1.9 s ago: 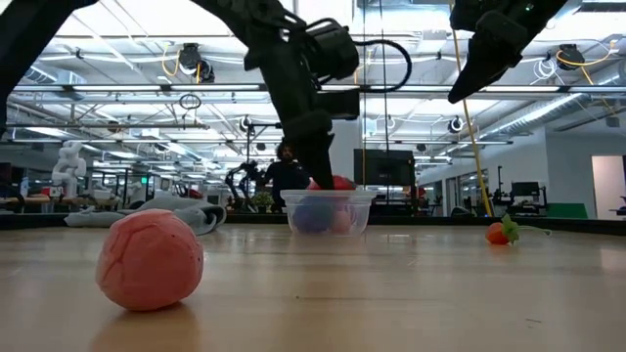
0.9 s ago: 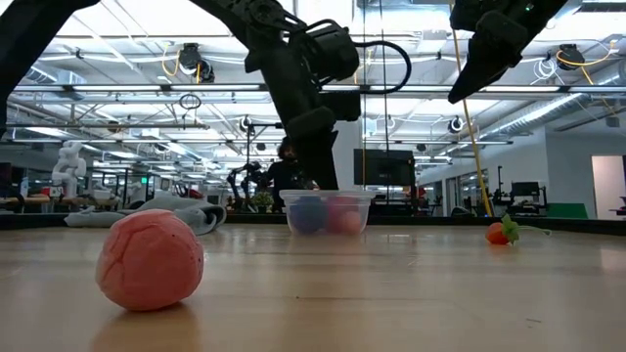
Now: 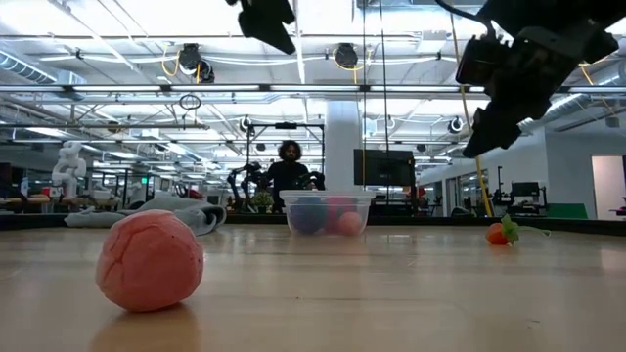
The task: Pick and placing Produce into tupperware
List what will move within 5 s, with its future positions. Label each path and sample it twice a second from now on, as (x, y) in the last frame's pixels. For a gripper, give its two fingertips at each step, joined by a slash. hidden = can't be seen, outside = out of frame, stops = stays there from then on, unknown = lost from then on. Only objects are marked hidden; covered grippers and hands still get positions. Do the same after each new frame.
toy strawberry: (502, 232) (503, 232) (505, 232) (514, 231) (520, 230) stops
robot's left gripper: (293, 52)/(291, 24) (278, 35)/(267, 5) (269, 40)/(259, 15) (264, 43)/(253, 19) stops
robot's right gripper: (473, 133)/(468, 146) (505, 156)/(493, 168) (503, 212)/(492, 213) (505, 221)/(495, 222) (491, 214)/(481, 214) (514, 190)/(490, 190) (531, 190)/(500, 189) (534, 204)/(502, 201) (531, 203)/(500, 201) (535, 218)/(504, 215) (541, 227)/(509, 223)

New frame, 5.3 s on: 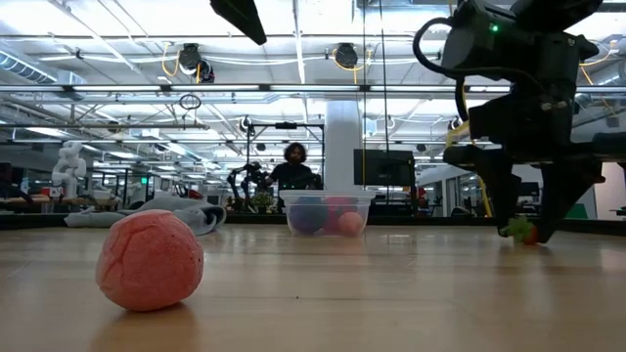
toy strawberry: (521, 231) (521, 231) (497, 216) (440, 178) (377, 134) (347, 138) (334, 174) (328, 188) hidden hidden hidden
robot's left gripper: (264, 43)/(253, 19) (264, 43)/(254, 19) (264, 43)/(253, 19) (252, 53)/(242, 45) (219, 78)/(212, 87) (188, 70)/(191, 80) (182, 59)/(189, 63) (183, 60)/(189, 63) (185, 60)/(192, 62) (193, 60)/(200, 53) (224, 63)/(207, 22)
robot's right gripper: (539, 233)/(508, 228) (540, 233)/(511, 229) (536, 232)/(513, 229) (486, 206)/(468, 201) (372, 131)/(365, 127) (346, 122)/(344, 119) (336, 184)/(334, 180) (337, 192)/(333, 186) (320, 169)/(318, 161) (349, 65)/(348, 61) (415, 18)/(417, 22)

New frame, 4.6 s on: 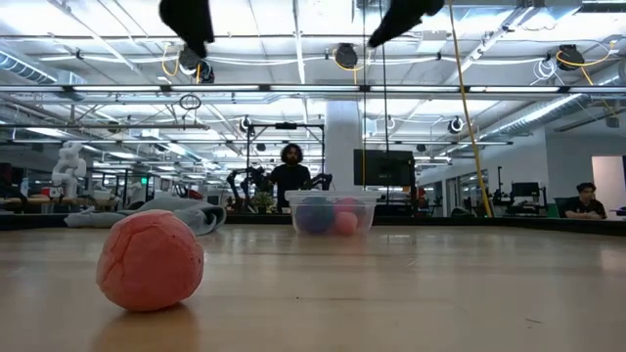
pink clay peach: (150, 260) (150, 260) (150, 260) (150, 260) (150, 260) (150, 260) (150, 258) (159, 239) (231, 121) (258, 213) (253, 223)
robot's left gripper: (205, 58)/(211, 45) (208, 68)/(179, 7) (181, 152)/(90, 85) (202, 228)/(110, 206) (209, 225)/(131, 184) (191, 283)/(87, 288) (189, 284)/(113, 293) (181, 261)/(156, 261) (242, 116)/(235, 111) (277, 115)/(279, 113) (254, 119)/(255, 115)
robot's right gripper: (373, 43)/(374, 41) (417, 15)/(419, 20) (406, 21)/(408, 25) (400, 16)/(403, 20) (398, 13)/(401, 17) (398, 13)/(401, 17) (397, 12)/(401, 17) (397, 12)/(401, 17) (398, 13)/(401, 16) (406, 19)/(411, 21) (407, 20)/(411, 22)

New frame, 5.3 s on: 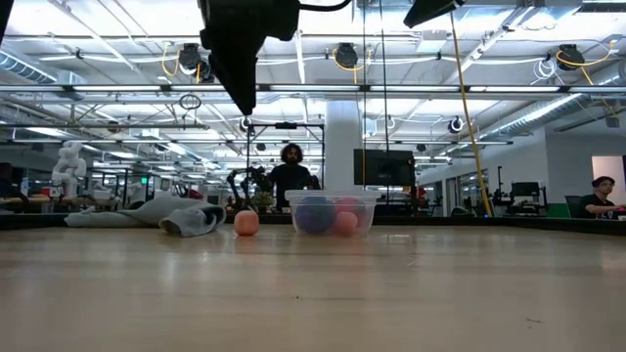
pink clay peach: (246, 223) (246, 223) (246, 223) (246, 223) (246, 223) (246, 223) (252, 211) (266, 180) (279, 149) (288, 130) hidden
robot's left gripper: (249, 115)/(251, 109) (242, 142)/(245, 139) (236, 196)/(237, 202) (242, 208)/(243, 215) (244, 215)/(247, 219) (248, 235)/(249, 240) (250, 237)/(250, 242) (250, 238)/(250, 241) (259, 182)/(261, 181) (310, 142)/(315, 139) (324, 177)/(329, 175)

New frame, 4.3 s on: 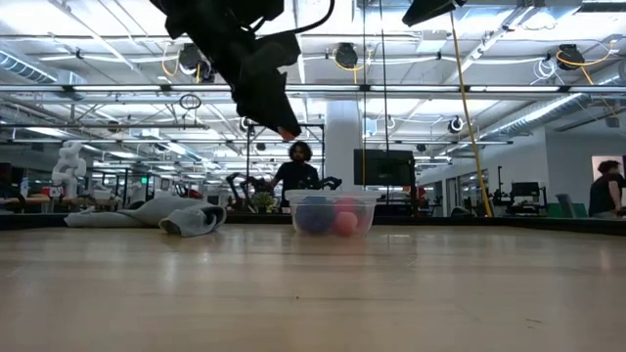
robot's left gripper: (296, 138)/(300, 134) (321, 161)/(326, 159) (324, 194)/(329, 193) (324, 196)/(331, 195) (320, 123)/(328, 123) (237, 44)/(246, 36) (225, 31)/(232, 19) (225, 27)/(232, 13) stops
robot's right gripper: (406, 19)/(411, 21) (405, 18)/(410, 20) (405, 18)/(410, 20) (405, 18)/(410, 20) (412, 24)/(414, 27) outside/(467, 25) (601, 50)/(552, 87) outside/(588, 125) outside/(608, 177) outside/(598, 228) outside/(601, 236)

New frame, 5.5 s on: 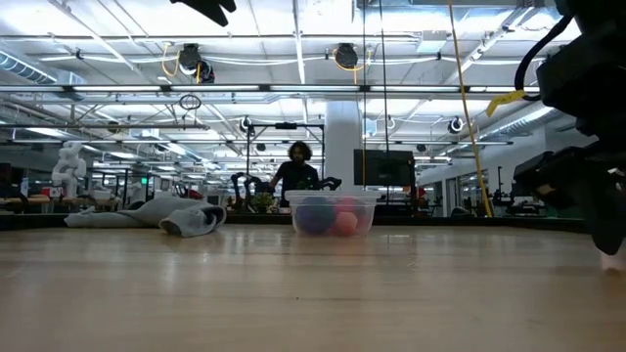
toy strawberry: hidden hidden hidden hidden (623, 240) (621, 238) (618, 238) (615, 238) (609, 239) (600, 240) (565, 229)
robot's right gripper: outside/(607, 239) outside/(599, 240) outside/(588, 252) outside/(588, 252) outside/(584, 252) outside/(573, 281) outside/(585, 294) outside outside outside/(620, 325) (588, 263)/(545, 267)

